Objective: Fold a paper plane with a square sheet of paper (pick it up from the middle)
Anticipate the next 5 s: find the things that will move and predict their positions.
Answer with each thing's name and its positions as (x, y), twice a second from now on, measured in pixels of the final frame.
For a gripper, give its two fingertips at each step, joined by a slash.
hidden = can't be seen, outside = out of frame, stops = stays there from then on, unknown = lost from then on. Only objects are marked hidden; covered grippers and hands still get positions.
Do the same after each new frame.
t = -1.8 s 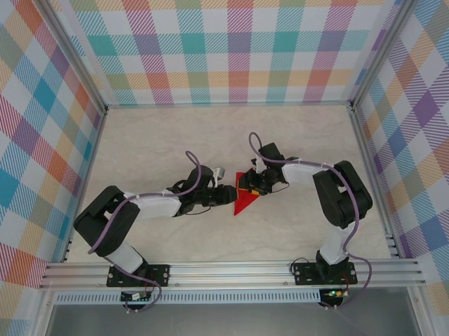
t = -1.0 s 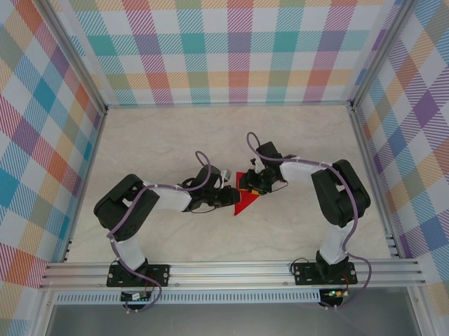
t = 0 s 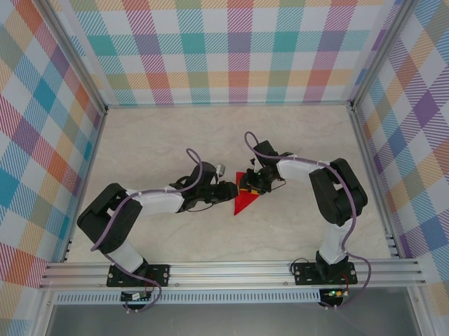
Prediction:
robot's left gripper: (233, 194)/(238, 192) (232, 205)/(235, 203) (236, 206)/(238, 205) (235, 210)/(238, 209) (236, 211)/(236, 211) (234, 212)/(236, 211) (237, 199)/(239, 198) (242, 198)/(243, 197) stops

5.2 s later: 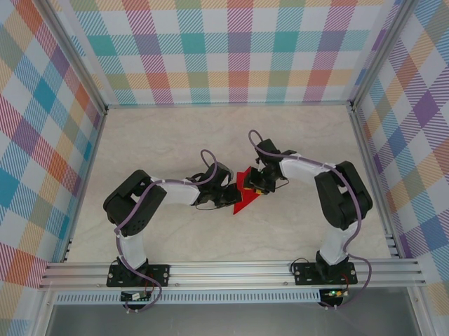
red folded paper: (246, 188) (246, 188) (246, 188) (246, 188) (246, 188) (246, 188) (245, 191) (242, 195) stops
robot's left gripper: (240, 200)/(241, 200) (241, 200)/(241, 200) (241, 200)/(241, 200) (240, 201)/(240, 201) (240, 200)/(240, 200) (240, 201)/(240, 201) (240, 202)/(240, 202) (234, 209)/(234, 209) (233, 209)/(234, 209) (223, 206)/(229, 204) (228, 214)/(231, 213)
robot's right gripper: (246, 188)/(254, 191) (242, 187)/(243, 188) (242, 190)/(243, 191) (243, 190)/(243, 190) (246, 182)/(247, 182) (256, 168)/(257, 169) (258, 164)/(259, 164) (241, 190)/(243, 191) (238, 196)/(239, 196) stops

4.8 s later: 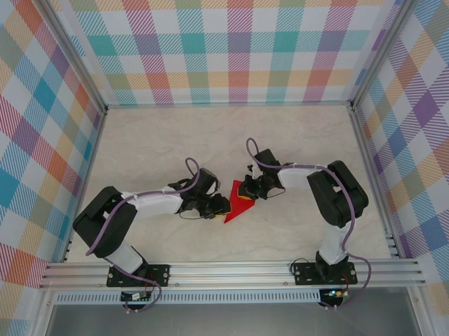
robot's left gripper: (225, 213)/(230, 211) (227, 215)/(231, 214) (225, 217)/(229, 216) (225, 217)/(227, 216) (226, 219)/(227, 219) (225, 221)/(227, 220) (229, 211)/(231, 210) (230, 218)/(231, 218) stops
robot's right gripper: (239, 196)/(240, 196) (239, 196)/(240, 196) (239, 196)/(240, 196) (239, 196)/(239, 197) (238, 196)/(239, 196) (238, 196)/(239, 196) (238, 196)/(239, 196) (238, 196)/(238, 196) (238, 195)/(238, 196) (233, 193)/(235, 194) (232, 203)/(233, 204)

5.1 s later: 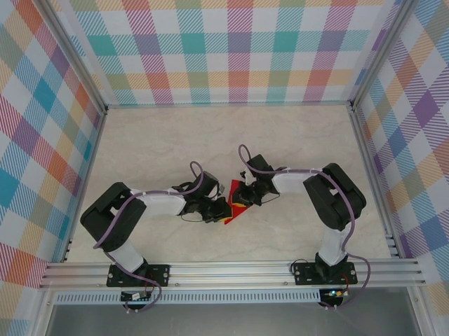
red folded paper: (239, 199) (239, 199) (239, 199) (238, 199) (238, 199) (238, 199) (238, 198) (238, 198) (237, 198) (233, 190) (224, 169)
robot's left gripper: (230, 217)/(232, 217) (230, 212)/(232, 212) (230, 214)/(231, 214) (227, 220)/(228, 220) (225, 221)/(226, 220) (224, 223)/(224, 222) (219, 208)/(227, 206) (221, 207)/(229, 205) (218, 208)/(225, 205) (207, 203)/(218, 196) (207, 189)/(216, 173)
robot's right gripper: (232, 204)/(233, 204) (232, 204)/(233, 204) (232, 204)/(233, 204) (231, 204)/(232, 204) (231, 204)/(232, 204) (231, 204)/(232, 204) (231, 194)/(237, 197) (235, 191)/(245, 195) (232, 194)/(238, 197) (228, 189)/(229, 189) (221, 162)/(222, 163)

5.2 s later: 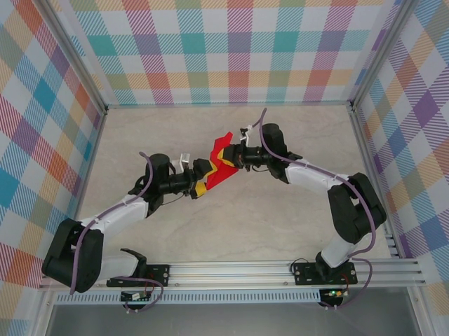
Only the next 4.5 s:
red folded paper: (220, 161) (220, 159) (220, 163) (203, 165) (188, 174) (189, 182) (192, 182) stops
robot's left gripper: (210, 185)/(217, 169) (214, 167)/(214, 160) (213, 166)/(213, 166) (196, 166)/(197, 166) (181, 177)/(182, 177) (196, 184)/(205, 187) (183, 169)/(201, 165) (147, 187)/(165, 175) stops
robot's right gripper: (218, 157)/(218, 158) (215, 155)/(216, 156) (216, 156)/(218, 160) (235, 157)/(250, 165) (249, 171)/(267, 179) (254, 175)/(273, 183) (230, 187)/(248, 192) (187, 193)/(203, 194) (186, 190)/(200, 192) (183, 190)/(195, 192)

